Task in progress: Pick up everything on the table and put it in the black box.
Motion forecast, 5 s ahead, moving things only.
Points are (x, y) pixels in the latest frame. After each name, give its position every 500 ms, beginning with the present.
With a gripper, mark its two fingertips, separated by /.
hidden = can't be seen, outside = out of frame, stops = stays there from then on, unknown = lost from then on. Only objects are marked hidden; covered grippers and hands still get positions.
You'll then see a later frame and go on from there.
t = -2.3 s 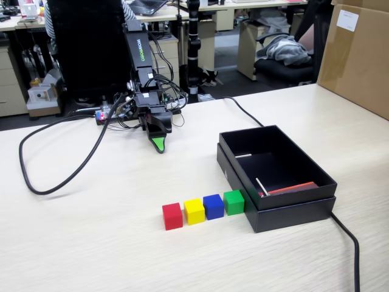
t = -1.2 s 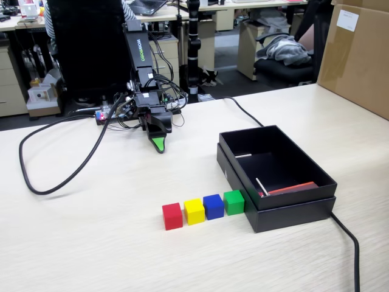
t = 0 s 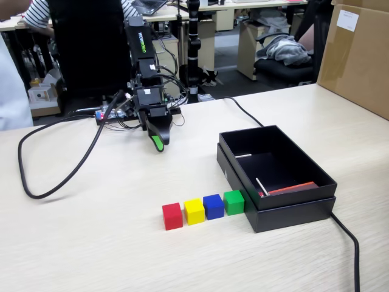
red cube: (173, 216) (173, 216) (173, 216) (207, 183) (241, 150) (263, 143) (265, 162) stops
yellow cube: (194, 211) (194, 211) (194, 211) (194, 211) (194, 211) (194, 211) (194, 211) (194, 206) (193, 193) (192, 180) (214, 174)
robot gripper: (161, 151)/(167, 144) (162, 180)/(163, 186) (170, 206)/(171, 220) (204, 177)/(211, 187) (237, 149)/(251, 155) (258, 143)/(273, 147) (234, 158)/(245, 162) (196, 159)/(205, 160) (193, 169)/(199, 173) (190, 178)/(193, 186) (210, 176)/(219, 183)

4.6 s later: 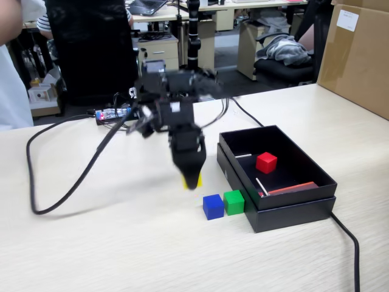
yellow cube: (191, 177) (220, 173) (248, 170) (260, 168) stops
blue cube: (213, 207) (213, 207) (213, 207) (213, 207) (213, 207) (213, 206) (211, 200) (222, 150) (257, 147) (268, 151) (270, 150)
robot gripper: (190, 180)/(192, 189) (215, 175)/(225, 182) (240, 170)/(258, 175) (238, 176)/(257, 183) (216, 187)/(233, 200) (200, 198)/(213, 213) (205, 204)/(209, 213) (214, 156)/(221, 161) (250, 149)/(261, 156) (258, 153)/(282, 159) (221, 142)/(233, 143)

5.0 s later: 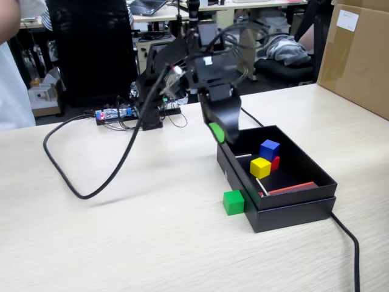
green cube: (234, 203) (234, 203) (228, 186) (236, 151) (256, 130) (262, 157) stops
robot gripper: (221, 142)/(233, 143) (219, 184)/(233, 197) (218, 185)/(228, 194) (229, 157)/(238, 162) (247, 136)/(260, 141) (251, 156)/(271, 165) (203, 104)/(220, 95) (168, 117)/(176, 102) (160, 133)/(166, 117) (159, 145)/(164, 128) (158, 153)/(162, 134)

